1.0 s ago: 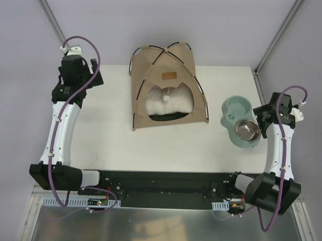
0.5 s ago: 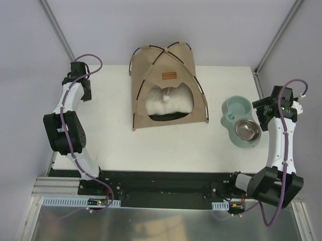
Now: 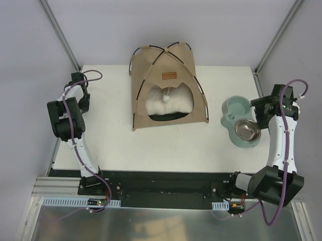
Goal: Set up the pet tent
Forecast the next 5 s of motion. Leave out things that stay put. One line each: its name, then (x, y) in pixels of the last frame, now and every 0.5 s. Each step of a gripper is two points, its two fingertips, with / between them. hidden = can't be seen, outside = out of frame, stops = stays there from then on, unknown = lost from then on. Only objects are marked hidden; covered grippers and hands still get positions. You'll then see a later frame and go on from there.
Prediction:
clear plastic water bottle: hidden hidden hidden hidden hidden (86, 64) (95, 51) (124, 53) (163, 75) (183, 89) (190, 93)
robot's left gripper: (70, 110)/(81, 112) (62, 112)/(72, 114) (59, 110)/(68, 112) (60, 112)/(66, 113) (61, 110)/(67, 112) (71, 94)/(77, 96) (87, 66)/(94, 67) (132, 76)/(136, 80) (170, 108)/(171, 112) (175, 112)/(176, 116) (170, 103)/(175, 119)
robot's right gripper: (252, 107)/(257, 122) (249, 111)/(253, 126) (242, 108)/(246, 122) (234, 105)/(240, 118) (231, 104)/(237, 116) (231, 99)/(238, 113) (229, 70)/(237, 87) (198, 54)/(205, 60) (185, 63)/(196, 62) (182, 68)/(194, 69) (192, 68)/(205, 72)

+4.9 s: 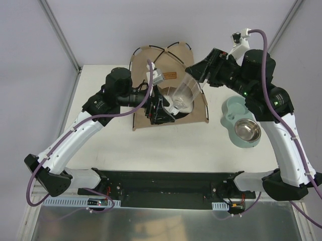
clear plastic water bottle: (186, 92) (218, 97) (243, 101) (239, 104) hidden hidden hidden hidden hidden (237, 105) (237, 105)
robot's left gripper: (172, 105)/(176, 119) (160, 100)/(168, 117) (160, 102)/(168, 119) (159, 103)/(168, 119) (159, 103)/(168, 119) (159, 101)/(168, 118) (159, 101)/(168, 117) (158, 101)/(167, 117) (154, 102)/(164, 119) (131, 116)/(145, 126) (85, 139)/(104, 139)
robot's right gripper: (188, 69)/(200, 71) (243, 67)/(261, 74) (248, 85)/(263, 92) (243, 84)/(257, 91) (241, 88)/(255, 95) (240, 91)/(253, 98) (236, 92)/(249, 98) (233, 94)/(249, 101) (233, 93)/(251, 101) (250, 97)/(268, 112) (283, 123)/(299, 142)

